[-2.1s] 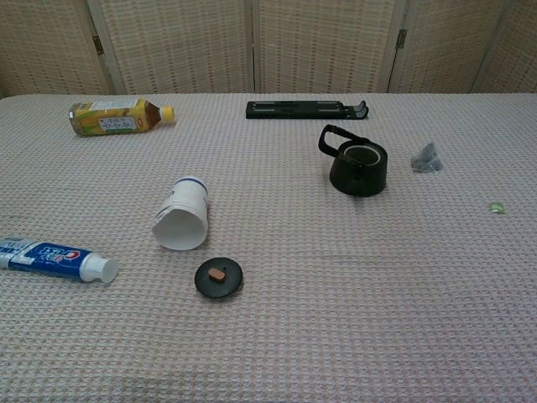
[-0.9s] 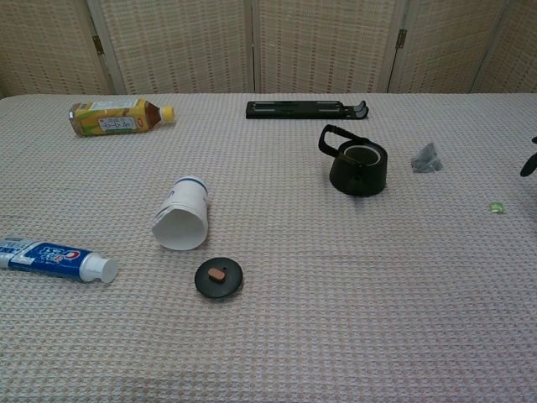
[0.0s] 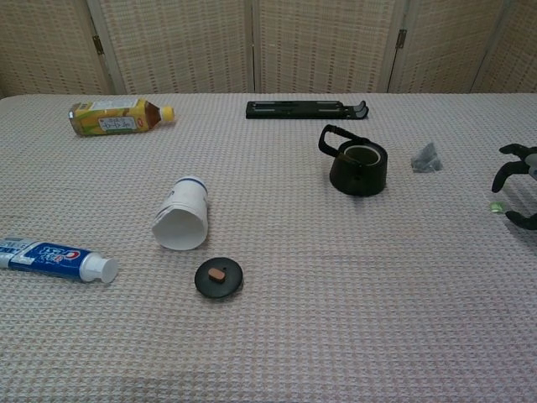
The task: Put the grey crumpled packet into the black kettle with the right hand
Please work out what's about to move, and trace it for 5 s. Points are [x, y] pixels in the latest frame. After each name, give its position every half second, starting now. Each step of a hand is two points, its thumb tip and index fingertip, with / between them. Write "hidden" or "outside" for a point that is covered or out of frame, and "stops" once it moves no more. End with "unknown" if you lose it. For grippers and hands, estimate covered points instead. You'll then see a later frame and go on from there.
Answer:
grey pyramid tea bag: [427, 160] [427, 160] [427, 160] [427, 160] [427, 160] [429, 161] [454, 181] [389, 133] [375, 155] [362, 149] [363, 149]
right robot hand: [508, 214]/[494, 191] [504, 218]/[493, 197] [499, 216]/[490, 199] [496, 214]/[491, 203] [495, 199]/[491, 188] [491, 143]/[487, 132] [467, 63]/[463, 52] [423, 43]/[419, 34] [398, 48]/[395, 40] [393, 85]/[389, 77] [422, 127]/[416, 118]

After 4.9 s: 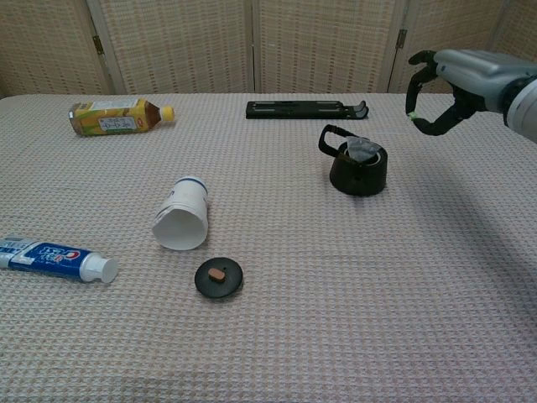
right robot hand: [415, 121]/[409, 113] [447, 150]/[441, 139] [472, 185]/[449, 135] [473, 168]/[451, 129] [500, 143]/[410, 123] [477, 144]/[375, 142] [455, 153]/[363, 152] [435, 163]/[351, 158] [459, 153]/[364, 143] [535, 104]/[405, 95] outside

